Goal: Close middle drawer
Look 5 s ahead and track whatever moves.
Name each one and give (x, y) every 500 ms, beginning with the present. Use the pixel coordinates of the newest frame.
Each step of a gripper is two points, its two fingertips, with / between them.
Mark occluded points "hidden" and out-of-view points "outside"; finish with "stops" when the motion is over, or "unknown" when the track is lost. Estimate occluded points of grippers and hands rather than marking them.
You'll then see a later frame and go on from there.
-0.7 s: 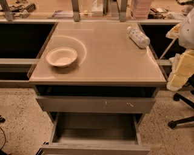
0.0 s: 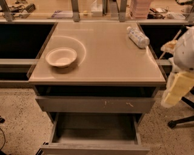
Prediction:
gray drawer: (95, 132) (95, 132) (95, 132) (95, 132) (95, 132) (95, 132) (95, 132) (95, 132) (96, 129) (96, 122) (96, 118)
robot gripper: (161, 49)/(164, 105) (151, 75)/(149, 130) (140, 101)/(135, 154) (137, 127)/(133, 154) (136, 134)/(132, 154) outside outside (129, 153)/(122, 154) (131, 150)/(123, 154) (133, 144)/(124, 154) (132, 139)/(121, 154)

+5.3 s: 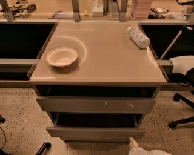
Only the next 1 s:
gray drawer: (96, 118) (96, 115) (96, 113)
robot gripper: (130, 138)/(119, 154) (126, 131)/(112, 154) (123, 127)/(107, 154)

